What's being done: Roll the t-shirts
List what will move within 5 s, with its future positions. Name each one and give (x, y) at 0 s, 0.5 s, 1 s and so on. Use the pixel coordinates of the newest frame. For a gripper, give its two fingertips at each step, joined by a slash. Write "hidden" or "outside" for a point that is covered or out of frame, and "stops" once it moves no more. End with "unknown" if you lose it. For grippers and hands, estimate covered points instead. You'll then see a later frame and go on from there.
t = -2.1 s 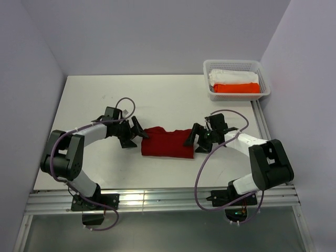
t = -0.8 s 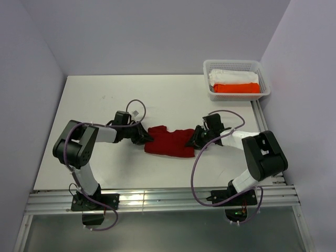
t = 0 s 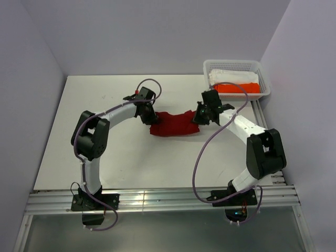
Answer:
dark red t-shirt: (175, 124) (176, 114) (174, 129) (172, 139) stops
robot's left gripper: (155, 124)/(157, 123) (158, 111)/(159, 111) (154, 137)/(155, 136) (141, 142)/(153, 136) (144, 135)/(154, 128) (145, 132)/(154, 127) (145, 131)/(153, 129) (145, 130)/(154, 128) (146, 129)/(155, 129) (149, 127)/(155, 127) (149, 129)/(154, 129)
robot's right gripper: (193, 122)/(193, 122) (194, 113)/(194, 113) (193, 142)/(194, 142) (191, 134)/(201, 139) (188, 133)/(197, 137) (189, 134)/(194, 137) (189, 135)/(194, 137) (189, 135)/(193, 137) (189, 135)/(193, 137) (189, 134)/(193, 136) (191, 133)/(192, 134)

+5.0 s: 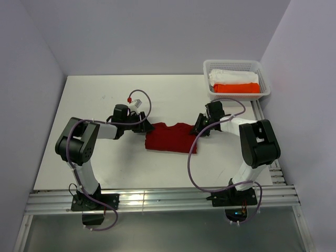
dark red t-shirt: (171, 138) (171, 138) (171, 138) (171, 138) (180, 122) (189, 105) (196, 89) (203, 88) (198, 92) (162, 104) (160, 102)
white plastic basket: (236, 80) (236, 80) (236, 80) (236, 80) (236, 80) (236, 80) (236, 80) (236, 81) (233, 84) (191, 99) (188, 103)
rolled white t-shirt: (234, 77) (234, 77) (234, 77) (234, 77) (234, 77) (234, 77) (234, 77) (233, 78) (231, 81) (188, 98) (185, 103)
rolled orange t-shirt: (237, 88) (237, 88) (237, 88) (237, 88) (237, 88) (237, 88) (237, 88) (236, 89) (234, 93) (192, 110) (189, 113)
robot's left gripper: (149, 128)/(154, 128) (149, 129)/(154, 129) (150, 130)/(154, 130) (154, 131)/(154, 131) (158, 123)/(158, 123) (174, 99)/(174, 99) (182, 81)/(182, 81) (188, 84)/(188, 84) (183, 87)/(183, 87) (155, 87)/(155, 87) (147, 90)/(147, 90)
robot's right gripper: (190, 133)/(192, 134) (188, 129)/(199, 134) (187, 130)/(194, 133) (189, 133)/(189, 133) (192, 126)/(192, 126) (200, 93)/(200, 93) (211, 76)/(211, 76) (214, 86)/(214, 86) (207, 90)/(207, 90) (169, 110)/(169, 110) (177, 93)/(177, 93)

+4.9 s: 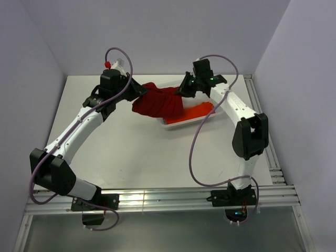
dark red t-shirt: (158, 102) (179, 102) (191, 103) (189, 100) (188, 93) (183, 82) (180, 83) (181, 87) stops
robot's left gripper: (147, 90)/(147, 90) (158, 95)/(158, 95) (168, 101)/(168, 101) (167, 100)/(167, 100) (165, 90)/(165, 90) (160, 73)/(160, 73) (160, 80)/(160, 80) (160, 86)/(160, 86) (161, 89)/(161, 89) (161, 91)/(161, 91) (162, 93)/(162, 93)
robot's right gripper: (175, 94)/(175, 94) (198, 90)/(198, 90) (209, 88)/(209, 88) (208, 92)/(208, 92) (206, 77)/(206, 77) (201, 66)/(201, 66) (198, 70)/(198, 70) (198, 80)/(198, 80) (199, 83)/(199, 83) (200, 85)/(200, 85) (201, 85)/(201, 85)

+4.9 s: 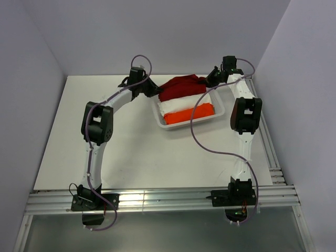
dark red t-shirt: (182, 88) (182, 89) (182, 90) (181, 89) (173, 89) (170, 89) (170, 89) (170, 89) (167, 87) stops
white plastic basket: (188, 103) (188, 103) (188, 103) (186, 103) (176, 105) (173, 105) (173, 105) (173, 105) (168, 103) stops
rolled white t-shirt: (185, 104) (185, 103) (185, 104) (184, 104) (174, 105) (171, 106) (172, 106) (172, 106) (167, 103) stops
rolled orange t-shirt: (189, 114) (189, 113) (188, 114) (187, 114) (177, 116) (174, 116) (174, 116) (174, 116) (168, 114) stops
robot's left gripper: (162, 92)/(162, 92) (162, 92)/(162, 92) (162, 94)/(162, 94) (160, 95)/(163, 93) (150, 97)/(163, 90) (150, 98)/(158, 94) (150, 98)/(157, 94) (151, 98)/(156, 95) (148, 96)/(154, 93) (145, 96)/(153, 92) (141, 96)/(150, 91)
robot's right gripper: (201, 85)/(201, 85) (201, 87)/(201, 87) (201, 89)/(201, 89) (200, 84)/(204, 87) (205, 75)/(209, 79) (197, 78)/(200, 81) (192, 86)/(199, 89) (200, 87)/(207, 89) (199, 94)/(199, 94) stops

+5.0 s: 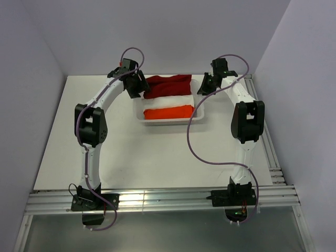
robot's left gripper: (141, 96)/(150, 91) (134, 91)/(144, 85) (141, 84)/(148, 80) (154, 77)/(159, 74) (159, 85)/(163, 82) (157, 86)/(160, 83) (156, 86)/(160, 82) (150, 85)/(155, 79) (140, 69)/(147, 63) (134, 75)/(140, 70) (139, 71)/(145, 67)
robot's right gripper: (199, 94)/(201, 95) (200, 94)/(202, 94) (201, 86)/(207, 89) (193, 75)/(193, 75) (183, 81)/(183, 81) (187, 88)/(187, 88) (187, 88)/(187, 88) (188, 79)/(190, 81) (191, 66)/(197, 71) (190, 76)/(195, 81) (187, 67)/(191, 72)

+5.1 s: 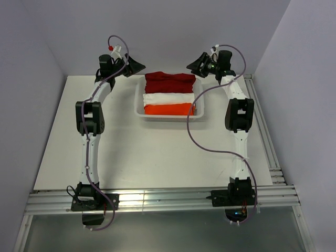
dark red t-shirt: (170, 83) (170, 83) (170, 85) (170, 90) (170, 93) stops
white plastic basket: (170, 98) (170, 98) (168, 100) (168, 106) (171, 110) stops
rolled white t-shirt: (169, 99) (169, 99) (168, 101) (168, 107) (170, 111) stops
rolled orange t-shirt: (169, 109) (169, 109) (168, 112) (168, 118) (171, 122) stops
robot's left gripper: (140, 70)/(145, 67) (144, 73)/(150, 69) (148, 74)/(152, 71) (148, 81)/(151, 79) (152, 84)/(155, 83) (152, 84)/(155, 83) (150, 82)/(154, 80) (146, 75)/(152, 73) (150, 83)/(155, 81) (154, 85)/(155, 85) (153, 86)/(153, 86)
robot's right gripper: (186, 67)/(190, 72) (184, 71)/(189, 75) (187, 77)/(190, 79) (187, 83)/(188, 84) (187, 81)/(187, 81) (186, 84)/(188, 86) (186, 82)/(189, 84) (183, 82)/(187, 84) (185, 84)/(187, 85) stops

